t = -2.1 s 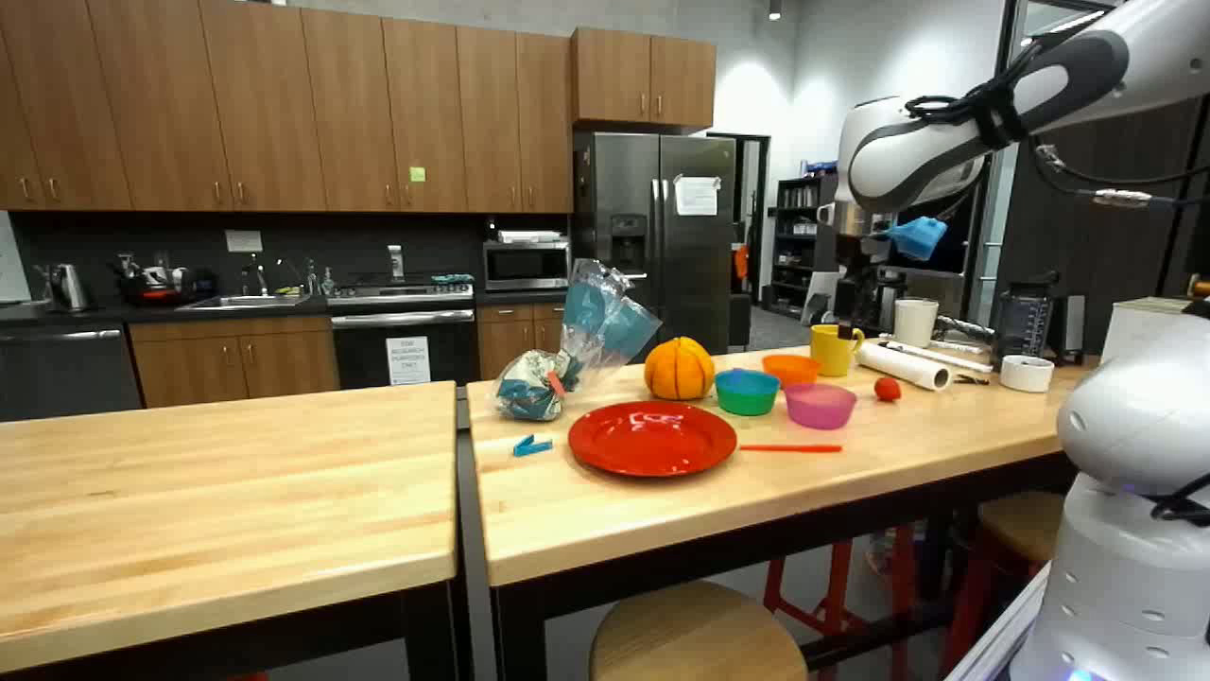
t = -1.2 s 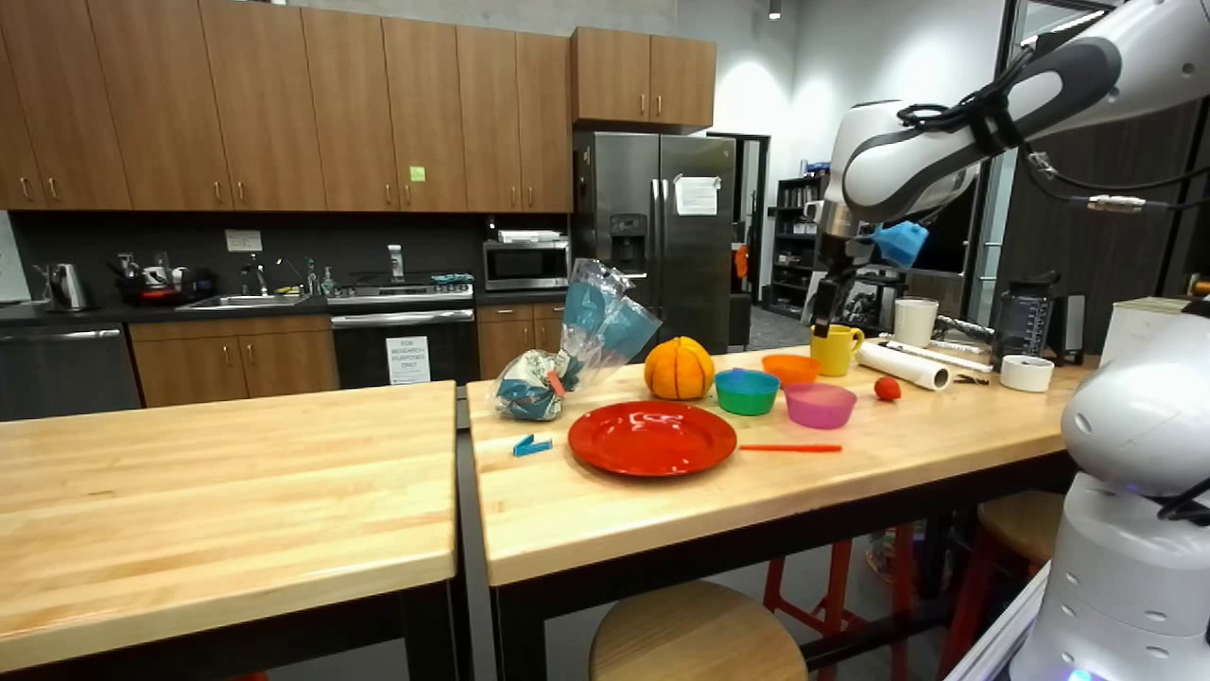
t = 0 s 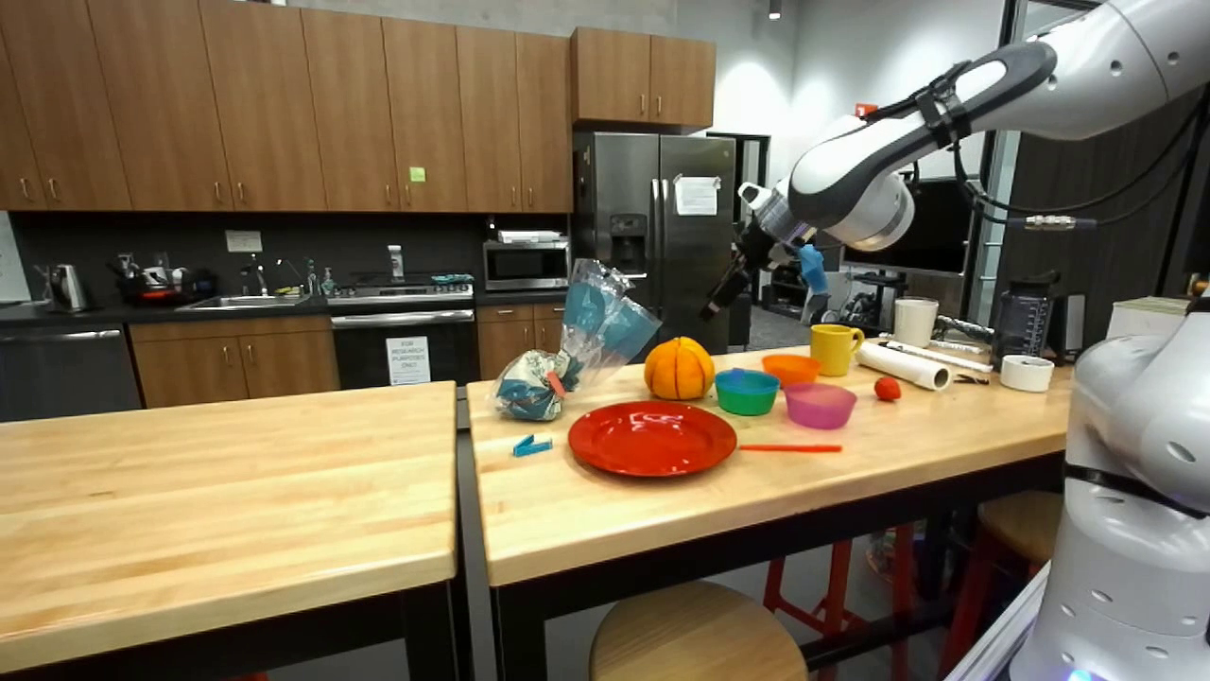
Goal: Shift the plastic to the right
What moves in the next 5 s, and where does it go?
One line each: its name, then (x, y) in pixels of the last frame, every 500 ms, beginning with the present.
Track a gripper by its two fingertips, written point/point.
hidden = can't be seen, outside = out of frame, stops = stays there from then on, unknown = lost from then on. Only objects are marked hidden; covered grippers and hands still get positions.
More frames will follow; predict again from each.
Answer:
gripper: (709, 302)/(702, 320) (671, 310)/(669, 326) (647, 315)/(647, 331) (645, 318)/(641, 334) (641, 319)/(635, 335) (654, 330)/(648, 352) (644, 314)/(643, 325) (644, 309)/(644, 309) (650, 286)/(650, 288) (642, 273)/(645, 283) (633, 294)/(638, 304)

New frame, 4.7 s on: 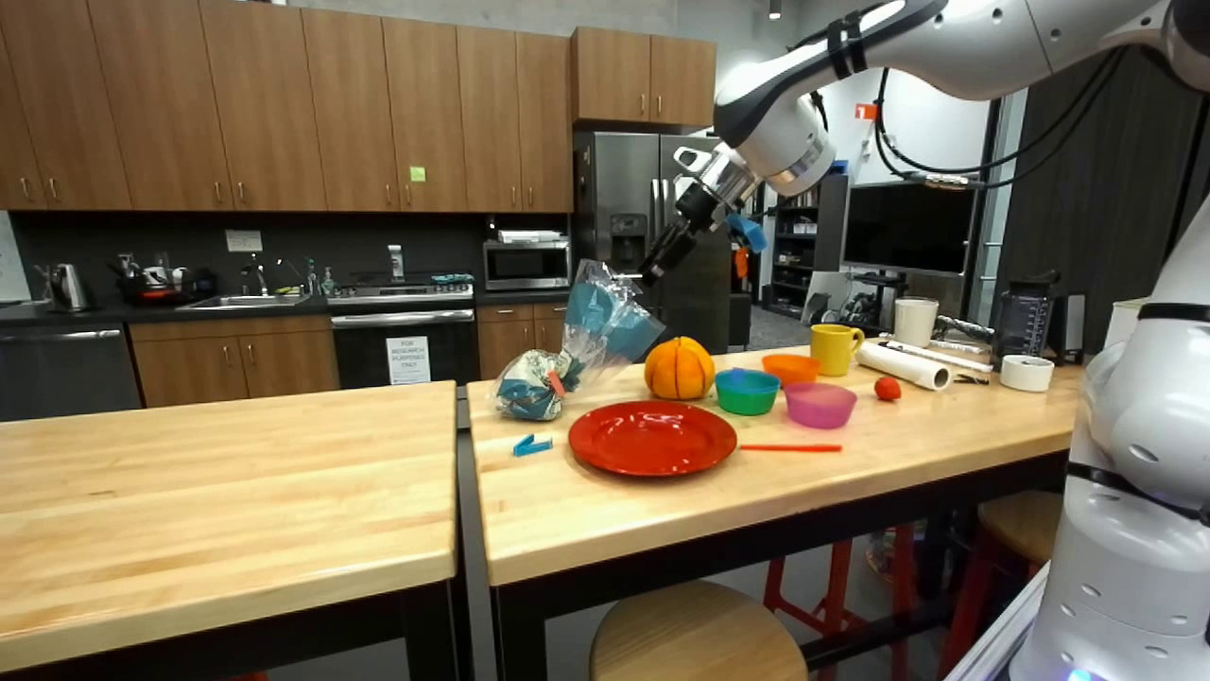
clear and blue plastic bag: (577, 346) (577, 346) (577, 346) (578, 348) (594, 347) (622, 342) (656, 334) stops
gripper: (640, 276)/(643, 287) (628, 302)/(633, 311) (621, 321)/(625, 325) (636, 327)/(636, 327) (653, 317)/(653, 317) (686, 301)/(686, 302) (726, 289)/(726, 290) (728, 269)/(732, 282) (697, 236)/(708, 265) (666, 266)/(687, 295) (650, 322)/(678, 348)

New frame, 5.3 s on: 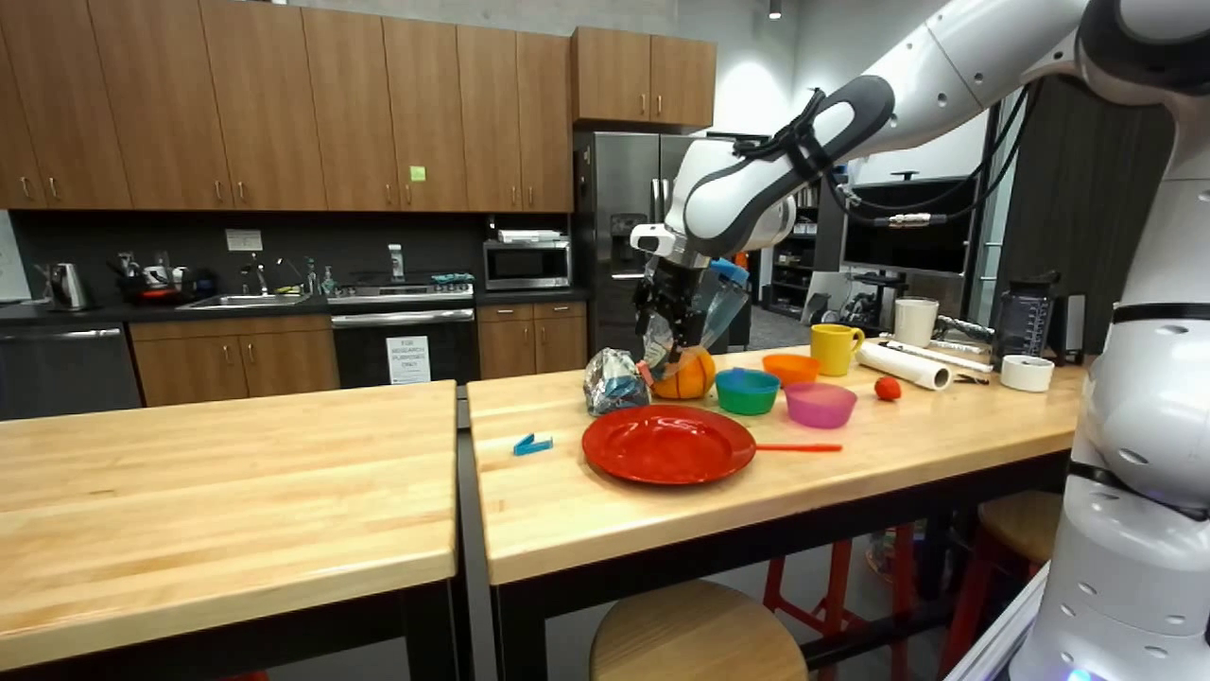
clear and blue plastic bag: (664, 337) (664, 344) (664, 346) (662, 343) (684, 320) (713, 291) (756, 271) (821, 261) (886, 266) (950, 273) (1004, 281)
gripper: (641, 336)/(672, 362) (648, 353)/(681, 375) (654, 363)/(668, 373) (656, 361)/(657, 362) (659, 330)/(660, 331) (681, 286)/(682, 287) (733, 260)/(733, 261) (795, 258)/(795, 259) (869, 262)/(869, 263) (932, 270)/(932, 271) (983, 278)/(982, 278)

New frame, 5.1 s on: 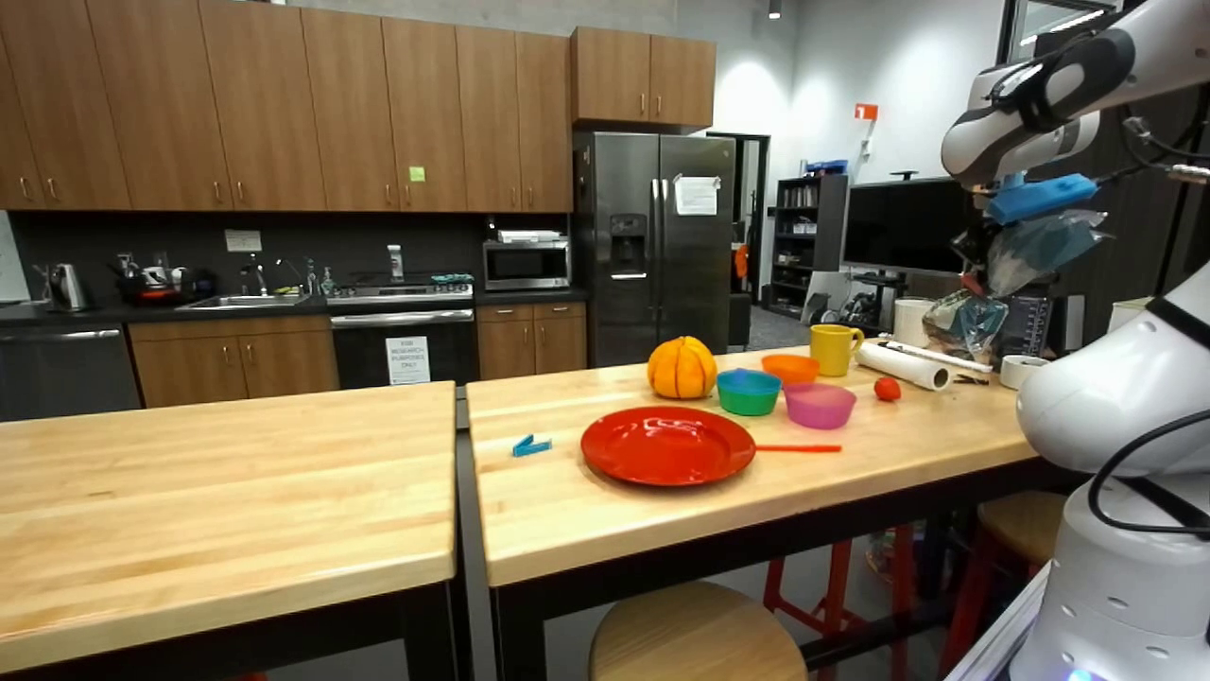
clear and blue plastic bag: (1011, 282) (1029, 294) (1044, 301) (1032, 309) (1024, 312) (1006, 312) (989, 313) (984, 313) (980, 313) stops
gripper: (987, 279)/(986, 279) (1008, 297)/(1007, 297) (1028, 309)/(1027, 310) (1024, 313)/(1017, 317) (1025, 300)/(993, 316) (1010, 276)/(965, 298) (980, 270)/(941, 289) (959, 273)/(924, 289) (929, 264)/(901, 279) (897, 260)/(874, 270) (870, 267)/(844, 274)

